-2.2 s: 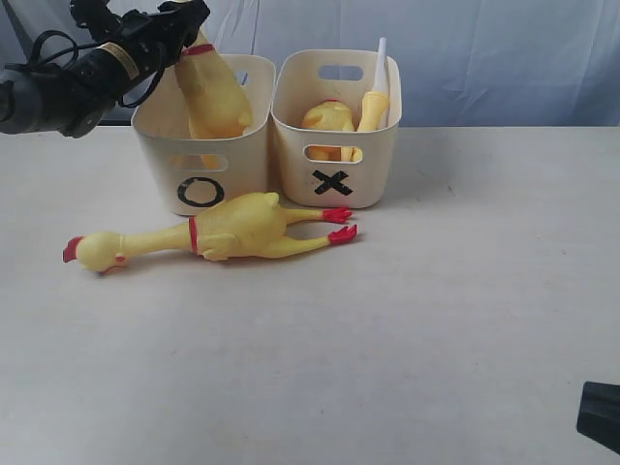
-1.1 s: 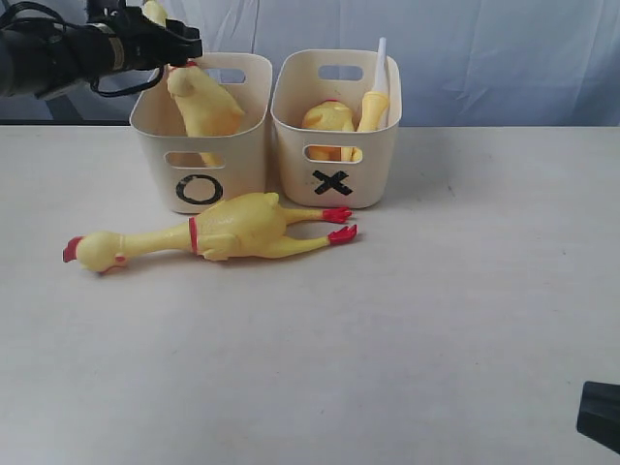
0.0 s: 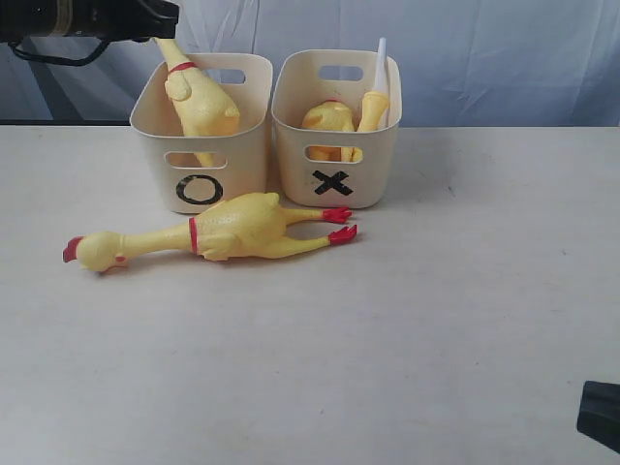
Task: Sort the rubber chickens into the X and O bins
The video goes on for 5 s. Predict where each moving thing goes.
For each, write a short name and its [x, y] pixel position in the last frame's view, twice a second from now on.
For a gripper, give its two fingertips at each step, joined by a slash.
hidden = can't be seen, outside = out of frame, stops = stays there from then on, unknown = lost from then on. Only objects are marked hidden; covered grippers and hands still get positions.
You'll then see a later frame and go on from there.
yellow rubber chicken: [219, 233] [219, 233] [219, 233] [219, 233] [219, 233] [219, 233] [220, 235] [226, 237] [247, 209] [224, 127] [161, 28]
robot's left gripper: [160, 9]/[180, 15] [150, 51]/[168, 64] [138, 150]/[155, 182] [132, 203]/[146, 245] [147, 216]/[157, 258] [155, 225]/[164, 265] [160, 237]/[167, 269] [165, 245]/[168, 261] [189, 227]/[192, 241] [179, 167]/[186, 180] [108, 55]/[121, 68]

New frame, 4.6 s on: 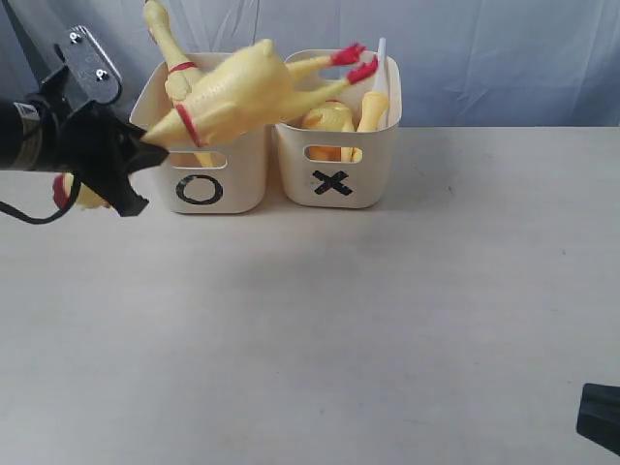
yellow rubber chicken: [217, 108] [147, 8] [88, 7] [101, 27] [131, 60] [158, 65] [174, 63] [186, 75] [198, 77] [207, 77] [209, 77]
robot's left gripper: [159, 146]/[168, 159] [82, 32]/[97, 45] [36, 26]/[52, 36] [37, 59]/[52, 68] [62, 75]/[74, 88] [75, 42]/[83, 57] [107, 46]/[112, 62] [105, 43]/[109, 59] [130, 21]/[132, 46] [140, 11]/[144, 52] outside/[152, 63]

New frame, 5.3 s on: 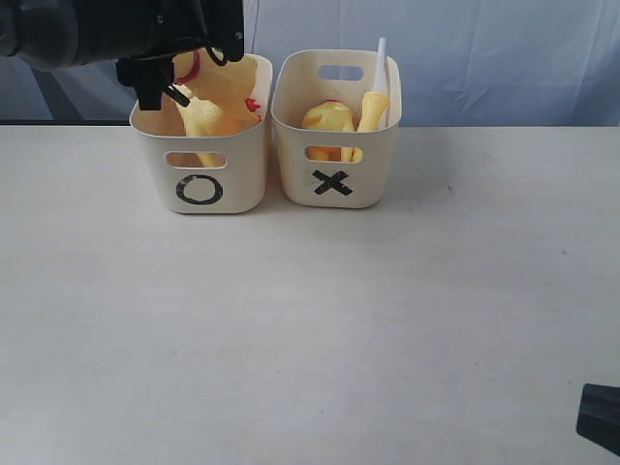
yellow rubber chicken: [210, 77] [230, 75] [227, 77] [220, 83] [214, 89] [209, 95] [200, 100] [193, 104] stops
robot's left gripper: outside/[141, 60] outside/[164, 31] outside/[148, 31] outside/[140, 20] outside/[131, 34] outside/[106, 5] outside outside outside stops
robot's right gripper: [570, 407]/[570, 405] [570, 407]/[570, 406] [570, 407]/[570, 406] [570, 407]/[570, 406] [570, 407]/[570, 406] [570, 407]/[570, 406] [570, 407]/[570, 406] [570, 407]/[570, 406] [570, 407]/[570, 406] [570, 407]/[570, 406] [583, 409]/[583, 408]

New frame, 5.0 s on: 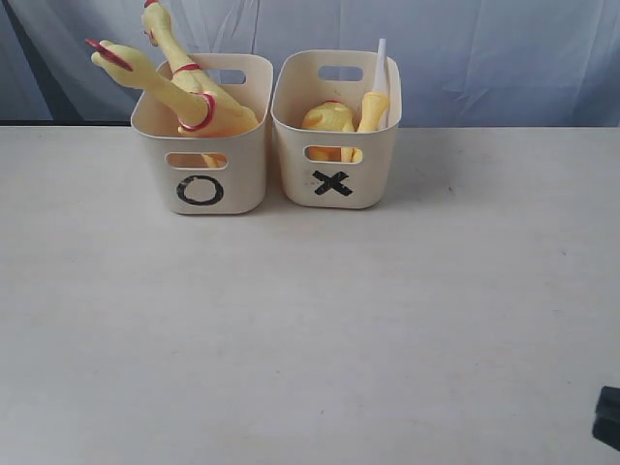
robot's right gripper: [583, 409]/[583, 408] outside outside outside outside outside outside outside outside outside outside

